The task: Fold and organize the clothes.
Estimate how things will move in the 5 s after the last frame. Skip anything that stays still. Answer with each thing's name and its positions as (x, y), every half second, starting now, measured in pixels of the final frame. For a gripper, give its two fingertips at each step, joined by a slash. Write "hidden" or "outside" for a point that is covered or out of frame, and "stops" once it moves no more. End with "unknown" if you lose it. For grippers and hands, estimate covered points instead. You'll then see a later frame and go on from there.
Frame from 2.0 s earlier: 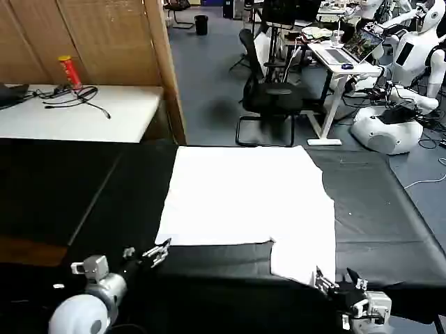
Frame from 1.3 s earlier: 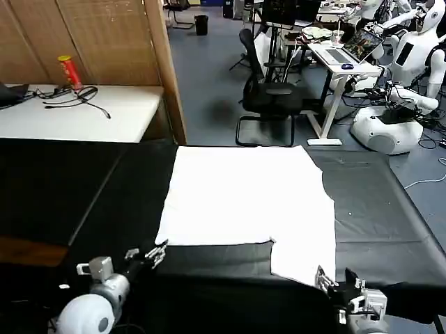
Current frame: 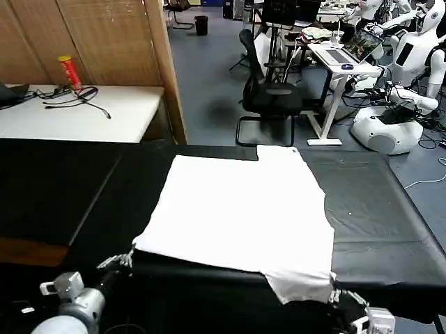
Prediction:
white T-shirt: (245, 219) (245, 204) (245, 196) (245, 196) (245, 196) (245, 196) (241, 204) (236, 215) (232, 221) stops
robot's left gripper: (137, 244)/(137, 244) (146, 210)/(146, 210) (153, 202)/(153, 202) (145, 203)/(167, 200) (139, 215)/(161, 213) (150, 220)/(150, 220) (143, 226)/(143, 226) (132, 245)/(132, 245) (110, 259)/(138, 259) (109, 231)/(136, 232) (129, 179)/(150, 177)
robot's right gripper: (331, 259)/(331, 259) (323, 218)/(323, 218) (320, 200)/(320, 200) (303, 204)/(326, 204) (314, 235)/(338, 232) (323, 241)/(325, 241) (327, 253)/(328, 253) (326, 257)/(327, 257) (313, 268)/(339, 261) (311, 222)/(337, 218) (302, 168)/(324, 166)

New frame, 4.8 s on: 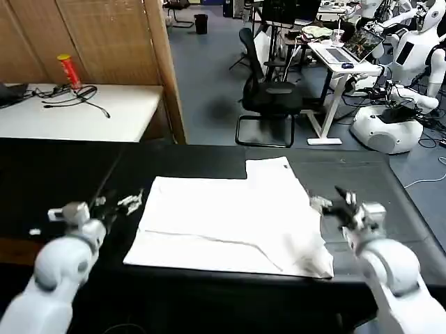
white T-shirt: (232, 221) (232, 221) (232, 221) (232, 221) (232, 221) (231, 222) (229, 228) (229, 236) stops
robot's left gripper: (121, 193)/(145, 192) (145, 173)/(164, 171) (147, 174)/(165, 172) (160, 179)/(164, 178) (162, 178)/(164, 178) (157, 173)/(159, 173) (148, 188)/(150, 188) (139, 202)/(141, 203) (131, 217)/(153, 223) (126, 210)/(149, 217) (137, 199)/(158, 201)
robot's right gripper: (308, 178)/(333, 175) (291, 161)/(312, 159) (285, 166)/(304, 165) (289, 172)/(296, 171) (292, 169)/(292, 169) (299, 166)/(299, 166) (312, 184)/(312, 184) (312, 210)/(312, 210) (307, 224)/(312, 222) (299, 212)/(322, 206) (300, 196)/(322, 194)

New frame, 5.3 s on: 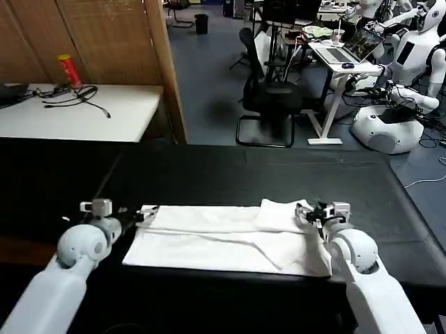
white T-shirt: (229, 237) (230, 234) (230, 233) (231, 232) (231, 232) (218, 231) (198, 228) (177, 226) (193, 226) (206, 227) (208, 227)
robot's left gripper: (144, 205)/(160, 205) (151, 209)/(151, 209) (146, 200)/(166, 202) (136, 198)/(157, 199) (137, 217)/(159, 217) (148, 224)/(153, 224) (152, 223)/(152, 223) (99, 207)/(99, 207) (150, 207)/(150, 207) (220, 211)/(220, 211) (227, 210)/(248, 211)
robot's right gripper: (299, 199)/(318, 199) (309, 198)/(309, 198) (301, 197)/(322, 196) (308, 194)/(331, 193) (313, 191)/(337, 190) (311, 191)/(336, 189) (312, 189)/(337, 187) (316, 192)/(341, 191) (318, 198)/(344, 197) (329, 206)/(355, 206) (321, 207)/(347, 206)

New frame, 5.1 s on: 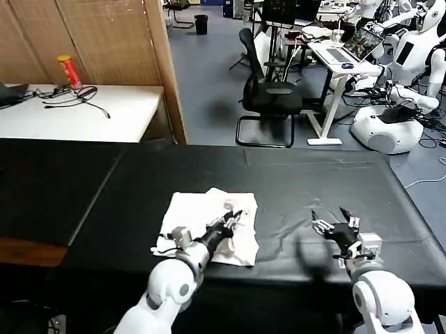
white T-shirt: (208, 227) (208, 227) (208, 227) (208, 227) (208, 227) (182, 221) (165, 219) (165, 221) (166, 223) (169, 223) (172, 222)
robot's left gripper: (229, 210)/(249, 211) (211, 192)/(230, 190) (169, 196)/(191, 195) (157, 208)/(177, 206) (172, 217)/(172, 217) (165, 213)/(165, 213) (102, 177)/(102, 177) (157, 187)/(161, 188) (192, 199)/(216, 208) (175, 197)/(199, 206) (162, 197)/(187, 206)
robot's right gripper: (317, 206)/(343, 204) (265, 209)/(288, 203) (231, 209)/(251, 200) (254, 199)/(277, 194) (265, 194)/(289, 189) (270, 192)/(294, 188) (271, 194)/(295, 190) (270, 202)/(294, 198) (237, 223)/(258, 220) (203, 224)/(221, 221) (208, 222)/(208, 222)

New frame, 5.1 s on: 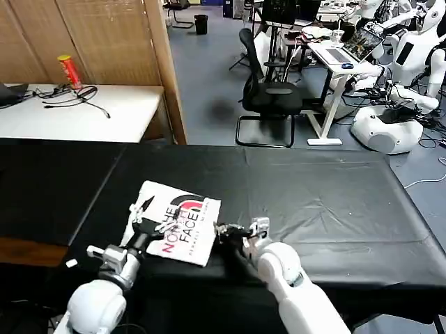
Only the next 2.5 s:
white T-shirt: (172, 222) (205, 222) (224, 221) stops
robot's left gripper: (161, 197)/(186, 206) (155, 202)/(180, 209) (148, 203)/(173, 208) (143, 216)/(169, 219) (137, 253)/(164, 255) (128, 274)/(156, 274)
robot's right gripper: (211, 221)/(211, 221) (255, 216)/(255, 216) (269, 215)/(290, 208) (286, 215)/(311, 209) (296, 251)/(324, 246) (301, 289)/(332, 287)

